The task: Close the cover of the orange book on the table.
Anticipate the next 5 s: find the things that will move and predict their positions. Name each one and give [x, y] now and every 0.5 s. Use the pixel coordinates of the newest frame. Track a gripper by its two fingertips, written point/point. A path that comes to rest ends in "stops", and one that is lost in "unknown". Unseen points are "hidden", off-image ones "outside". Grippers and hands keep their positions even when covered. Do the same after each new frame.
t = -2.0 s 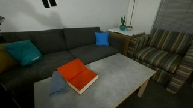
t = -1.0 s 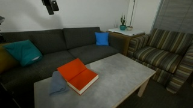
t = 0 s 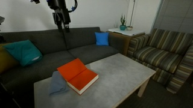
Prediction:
gripper: [69, 32]/[62, 32] [69, 31]/[62, 31] [76, 36]/[69, 35] [80, 45]/[72, 42] [80, 46]/[72, 43] [76, 47]/[68, 44] [74, 51]/[66, 49] [72, 53]/[64, 51] [71, 53]/[63, 51] [68, 61]/[60, 58] [65, 63]/[58, 60]

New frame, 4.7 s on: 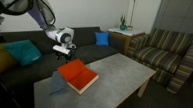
orange book: [78, 76] [78, 77] [79, 77] [79, 77] [80, 76] [81, 76] [83, 79] [84, 81] stops
gripper: [67, 63]/[59, 60] [64, 64]/[58, 61] [63, 66]/[61, 66] [65, 68]/[65, 68] [68, 64]/[68, 64] [70, 67]/[70, 67] [72, 70]/[72, 70] [73, 75]/[73, 75] [75, 70]/[75, 70] [78, 59]/[78, 59] [79, 54]/[79, 54]

